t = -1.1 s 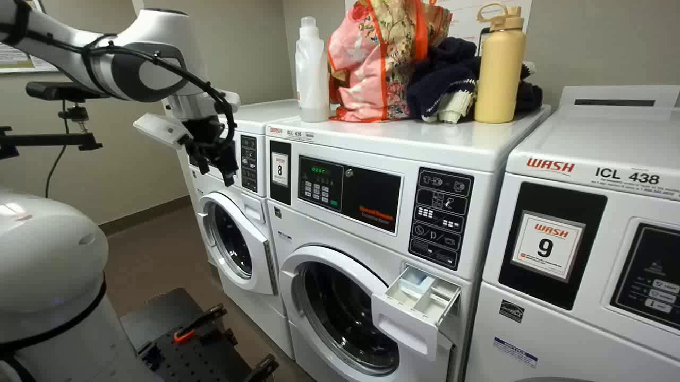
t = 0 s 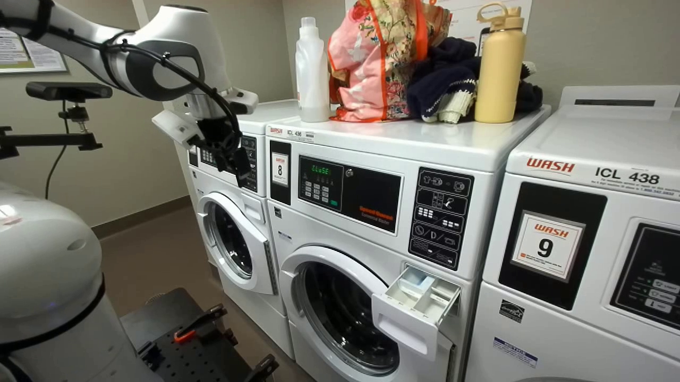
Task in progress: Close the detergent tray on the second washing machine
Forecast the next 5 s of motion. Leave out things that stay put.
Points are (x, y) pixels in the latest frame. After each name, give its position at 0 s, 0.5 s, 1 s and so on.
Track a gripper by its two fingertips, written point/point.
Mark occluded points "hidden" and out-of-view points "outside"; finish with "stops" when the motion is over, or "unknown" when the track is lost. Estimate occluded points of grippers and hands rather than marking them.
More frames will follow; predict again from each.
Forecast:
gripper: (244, 184)/(224, 170) (266, 185)/(252, 166) (292, 183)/(286, 160) (314, 193)/(318, 167) (324, 214)/(337, 187) (324, 215)/(337, 187) (339, 220)/(352, 192) (367, 249)/(382, 219) (365, 295)/(386, 264) (360, 328)/(385, 296) (357, 352)/(385, 319)

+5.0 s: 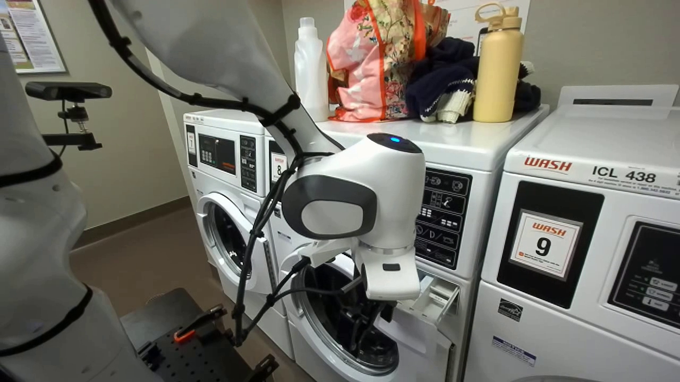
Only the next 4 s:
white detergent tray: (415, 308) (416, 307) (421, 302) (427, 297) (432, 292) stops
gripper: (357, 352)/(385, 319) (361, 350)/(391, 319) (371, 340)/(400, 310) (386, 325)/(411, 296) (398, 314)/(420, 284) (401, 317)/(422, 287) (406, 356)/(432, 322) (413, 341)/(438, 301) (403, 261)/(423, 225)

